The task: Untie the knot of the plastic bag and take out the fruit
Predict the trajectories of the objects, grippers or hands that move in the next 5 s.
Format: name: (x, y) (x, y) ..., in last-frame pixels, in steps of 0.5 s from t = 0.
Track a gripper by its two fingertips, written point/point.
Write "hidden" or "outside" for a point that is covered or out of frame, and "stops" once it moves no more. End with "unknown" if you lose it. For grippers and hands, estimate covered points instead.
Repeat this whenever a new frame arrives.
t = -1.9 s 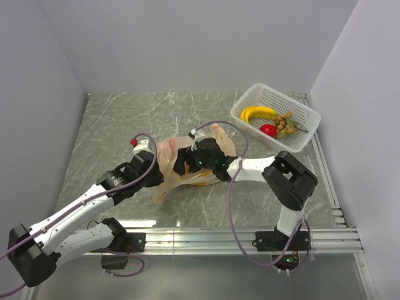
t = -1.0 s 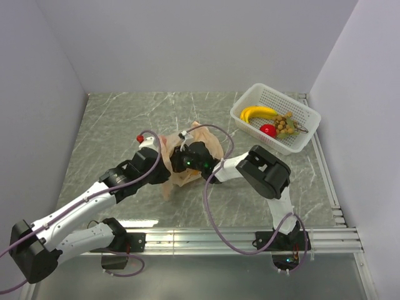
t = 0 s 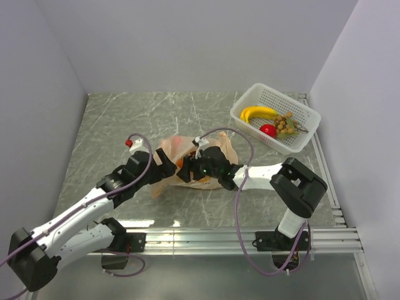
translucent orange plastic bag: (194, 163) (194, 163) (201, 162) (192, 166) (190, 163) (188, 158) (183, 160) (182, 165) (178, 166) (179, 163) (183, 161)
orange fruit: (179, 162) (177, 162) (179, 165) (176, 172) (172, 169) (170, 168) (168, 171) (169, 174) (179, 169) (223, 125) (267, 94)
robot's left gripper: (157, 173)/(175, 166) (160, 175)/(165, 172) (178, 164)/(178, 164) (167, 185)/(167, 185) (167, 174)/(167, 174) (167, 169)/(167, 169) (163, 179)/(163, 179) (163, 182)/(163, 182) (156, 182)/(156, 182) (153, 177)/(153, 177) (160, 176)/(160, 176)
robot's right gripper: (177, 175)/(188, 170) (177, 178)/(189, 173) (192, 169)/(205, 167) (185, 170)/(197, 165) (180, 173)/(188, 169) (165, 168)/(178, 162) (155, 177)/(167, 170) (162, 181)/(170, 175) (178, 173)/(187, 166) (201, 139)/(212, 132) (268, 105)/(285, 113)

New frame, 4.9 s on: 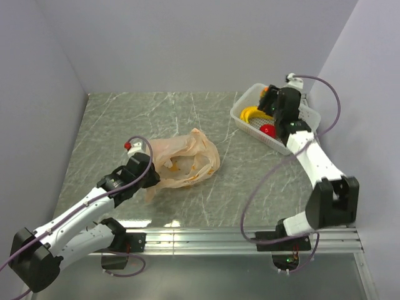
translucent orange plastic bag: (182, 161) (183, 160) (185, 159) (185, 165) (184, 172) (184, 173) (185, 169) (183, 166) (183, 164) (185, 163) (186, 163)
orange fruit: (267, 94) hidden (259, 118) stops
large round red fruit: hidden hidden (166, 154) (176, 166) (184, 178) (181, 178) (178, 177) (181, 176) (202, 146) (249, 109) (278, 107)
small dark purple fruit: hidden hidden (179, 152) (186, 159) (193, 166) hidden hidden hidden hidden (188, 160) (189, 160)
robot's left gripper: (159, 176)/(159, 176) (162, 176)/(162, 176) (160, 176)/(160, 176) (190, 162)/(190, 162) (170, 190)/(170, 190) (170, 189)/(170, 189) (170, 187)/(170, 187) (168, 185)/(168, 185) (161, 180)/(161, 180) (163, 181)/(163, 181) (166, 181)/(166, 181)
robot's right gripper: (261, 100)/(273, 104) (260, 107)/(277, 113) (184, 159)/(192, 153) (198, 164)/(207, 159) (194, 173)/(206, 165) (175, 179)/(189, 167) (171, 178)/(185, 164) (173, 179)/(184, 167) (176, 171)/(188, 157) (255, 90)/(273, 94) (276, 98)/(291, 106)

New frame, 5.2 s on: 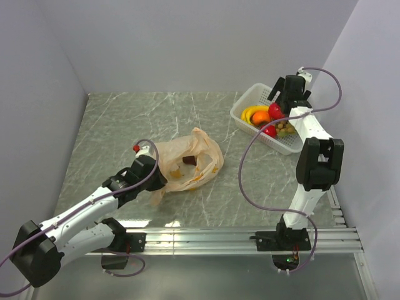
translucent orange plastic bag: (187, 163) (187, 162) (187, 163) (184, 160) (181, 161) (184, 160) (184, 160) (183, 160) (181, 160) (178, 159) (158, 153)
small dark purple fruit: (189, 159) (190, 159) hidden hidden hidden hidden hidden (212, 114) hidden hidden (292, 121)
robot's left gripper: (166, 181)/(166, 181) (167, 179)/(167, 179) (168, 176)/(168, 176) (170, 178)/(170, 178) (175, 180)/(175, 180) (169, 177)/(169, 177) (162, 176)/(162, 176) (161, 176)/(161, 176) (159, 172)/(159, 172) (156, 170)/(156, 170) (146, 165)/(146, 165)
robot's right gripper: (274, 96)/(291, 105) (210, 125)/(222, 122) (186, 166)/(192, 159) (182, 159)/(195, 149) (177, 161)/(186, 154) (180, 163)/(188, 156) (178, 163)/(184, 155) (226, 101)/(238, 99) (278, 94)/(288, 100) (277, 102)/(293, 112) (284, 96)/(304, 107)

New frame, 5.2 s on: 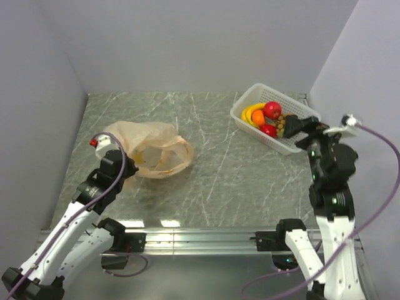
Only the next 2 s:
translucent orange plastic bag: (149, 150) (130, 139) (125, 140) (121, 142) (118, 144)
robot's left gripper: (132, 160)/(132, 160) (101, 153)/(121, 139) (65, 160)/(88, 146) (43, 187)/(65, 174) (40, 192)/(64, 180)
robot's right gripper: (287, 115)/(307, 123) (278, 136)/(298, 139) (279, 145)/(301, 143) (284, 152)/(308, 149) (285, 151)/(308, 150)

